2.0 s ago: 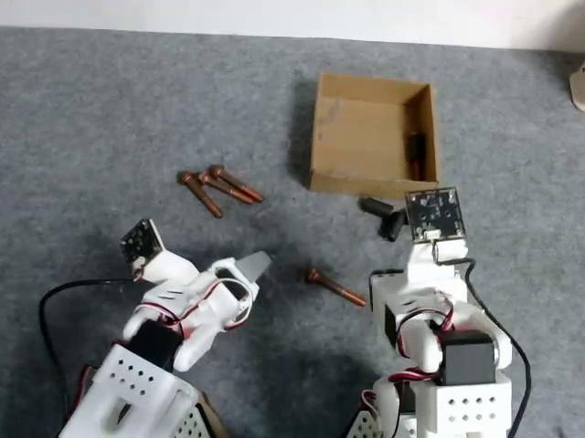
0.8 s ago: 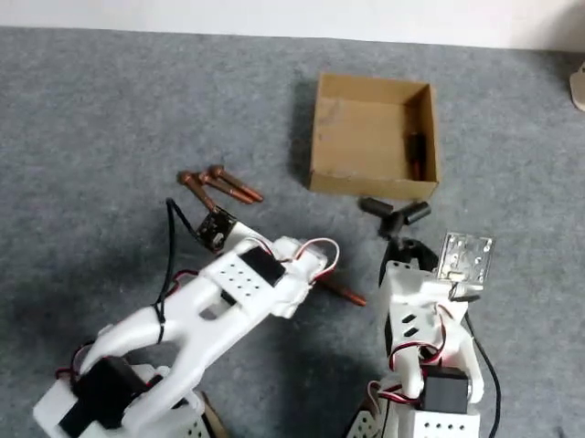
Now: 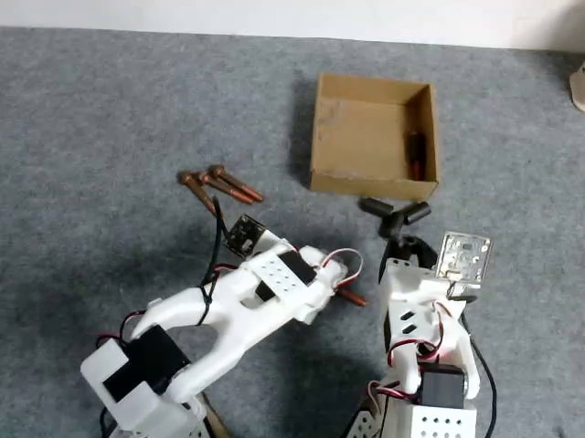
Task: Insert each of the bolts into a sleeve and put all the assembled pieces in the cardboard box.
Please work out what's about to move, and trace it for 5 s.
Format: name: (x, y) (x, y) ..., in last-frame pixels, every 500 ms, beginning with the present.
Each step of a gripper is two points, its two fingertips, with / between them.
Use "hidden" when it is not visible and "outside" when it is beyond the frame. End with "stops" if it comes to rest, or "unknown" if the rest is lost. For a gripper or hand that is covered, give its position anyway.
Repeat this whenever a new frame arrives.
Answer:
copper bolt: (335, 287) (330, 296) (309, 293) (287, 280) (261, 222) (274, 166) (309, 152) (321, 167) (318, 182) (314, 189) (312, 205)
black sleeve: (403, 245) (403, 245) (378, 246) (353, 242) (327, 220) (316, 215) (316, 220) hidden hidden hidden hidden
left gripper: (312, 286)/(325, 275) (309, 287)/(318, 280) (289, 280)/(299, 274) (268, 263)/(279, 257) (241, 204)/(252, 198) (263, 152)/(276, 150) (305, 138)/(320, 143) (316, 154)/(333, 159) (312, 171)/(330, 174) (307, 179)/(325, 181) (305, 195)/(328, 199)
right gripper: (394, 240)/(413, 240) (394, 240)/(413, 240) (368, 240)/(388, 239) (342, 236)/(362, 233) (317, 214)/(337, 207) (306, 210)/(325, 202) (306, 216)/(326, 209) (307, 220)/(327, 212) stops

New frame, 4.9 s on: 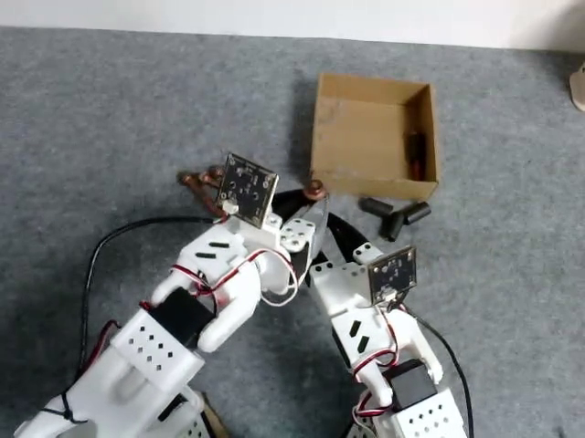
copper bolt: (314, 202) (308, 219) (318, 227) (353, 222) (377, 182) (393, 141) hidden hidden (399, 159) stops
black sleeve: hidden hidden (317, 229) (353, 222) (377, 181) hidden hidden hidden (399, 157) stops
left gripper: (308, 193)/(325, 195) (295, 199)/(336, 213) (272, 202)/(342, 233) (245, 213)/(337, 256) (242, 226)/(332, 267) stops
right gripper: (305, 222)/(325, 214) (299, 227)/(319, 220) (307, 225)/(328, 218) (341, 215)/(364, 210) (364, 175)/(388, 172) (382, 138)/(405, 137) (391, 142)/(411, 143) (390, 149)/(414, 150) (395, 157)/(423, 159) (394, 181)/(422, 185) (386, 211)/(414, 218)

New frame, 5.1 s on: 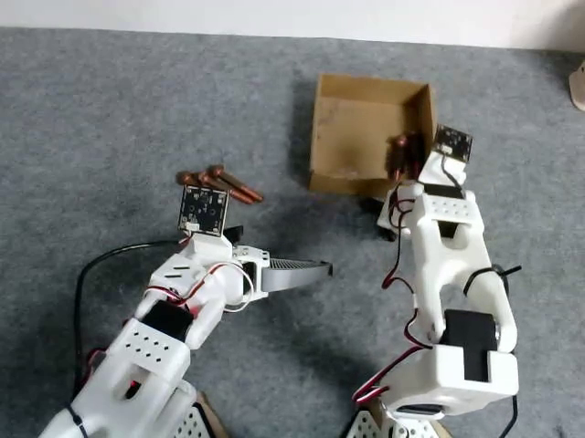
black sleeve: (393, 225) (393, 225) (393, 225) hidden hidden hidden hidden hidden (367, 325) stops
right gripper: (385, 217)/(412, 224) (379, 219)/(409, 226) (381, 230)/(409, 235) (380, 228)/(407, 235) (383, 226)/(404, 233) (358, 268)/(378, 268) (353, 294)/(373, 291) (355, 311)/(376, 308) (356, 326)/(378, 322) (356, 326)/(378, 322) (355, 324)/(384, 320)

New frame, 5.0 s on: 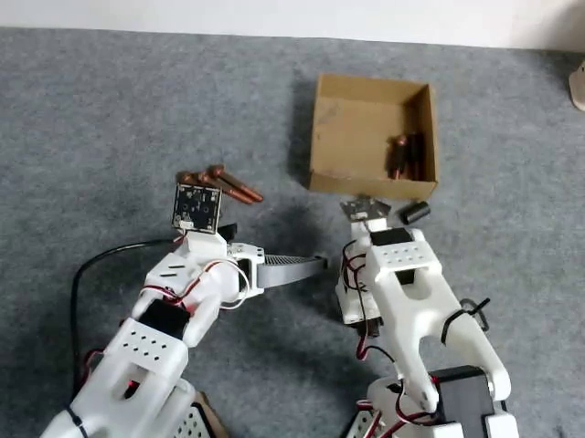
copper bolt: (199, 193) (199, 193) (199, 193) (199, 193) (199, 193) (199, 193) (199, 193) (199, 193) (201, 193) (213, 185) (212, 187)
black sleeve: (367, 324) (367, 324) (367, 324) (363, 320) (357, 315) (354, 282) (354, 255) (356, 239) stops
left gripper: (235, 225)/(326, 262) (235, 225)/(326, 262) (235, 225)/(327, 262) (224, 225)/(319, 254) (210, 224)/(309, 244) (188, 226)/(287, 220) (172, 211)/(258, 191) (171, 196)/(205, 189) (174, 193)/(198, 187) (194, 183)/(222, 181) (190, 186)/(217, 178)
right gripper: (355, 324)/(384, 320) (353, 311)/(385, 308) (356, 320)/(380, 317) (352, 320)/(374, 316) (347, 317)/(367, 314) (343, 281)/(364, 279) (344, 252)/(365, 249) (346, 235)/(367, 232) stops

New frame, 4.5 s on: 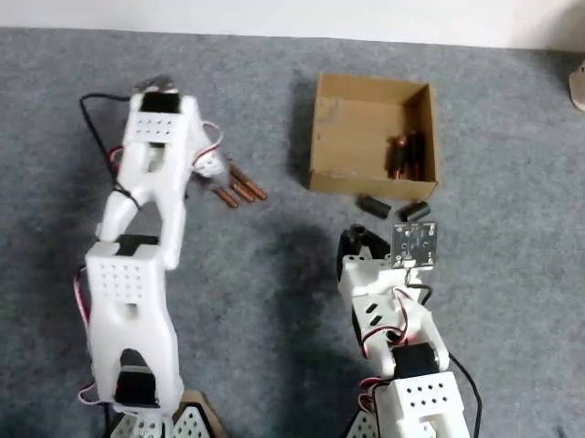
copper bolt: (213, 185) (212, 187) (211, 188) (211, 189) (210, 188) (195, 195) (202, 174) (200, 197) (198, 204) (183, 206) (175, 207)
copper bolt: (229, 182) (226, 182) (223, 182) (221, 183) (220, 184) (202, 192) (214, 178) (211, 199) (207, 207) (193, 208) (184, 210)
left gripper: (194, 183)/(222, 181) (190, 186)/(217, 178) (185, 189)/(211, 175) (188, 190)/(211, 172) (195, 189)/(213, 171) (181, 186)/(197, 174) (197, 157)/(220, 159) (195, 179)/(219, 181) (192, 189)/(212, 193) (178, 189)/(198, 195) (168, 188)/(188, 193)

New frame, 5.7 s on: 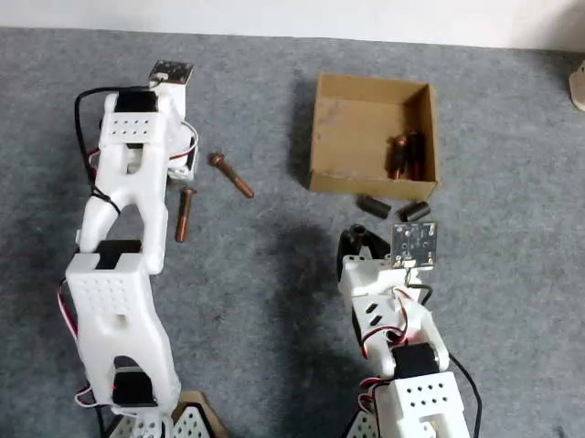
copper bolt: hidden (158, 210) (160, 210) (151, 214) (164, 222) (178, 224) (215, 190) (257, 172) (285, 192) (297, 197) (301, 194)
black sleeve: (356, 239) (356, 239) (356, 242) (360, 255) (379, 255) (359, 265) (346, 234) (333, 224) (315, 237) (307, 244) (303, 249)
left gripper: (163, 182)/(183, 184) (150, 193)/(169, 197) (152, 196)/(170, 199) (143, 198)/(157, 198) (156, 203)/(172, 203) (170, 204)/(186, 204) (209, 176)/(224, 179) (253, 164)/(268, 171) (281, 184)/(297, 188) (293, 189)/(309, 192) (295, 186)/(312, 189)
right gripper: (346, 235)/(367, 232) (346, 235)/(367, 232) (346, 238)/(366, 235) (349, 250)/(370, 250) (368, 250)/(389, 252) (348, 263)/(369, 259) (335, 231)/(356, 227) (321, 222)/(342, 216) (304, 236)/(323, 228) (297, 243)/(315, 235) (293, 249)/(312, 241)

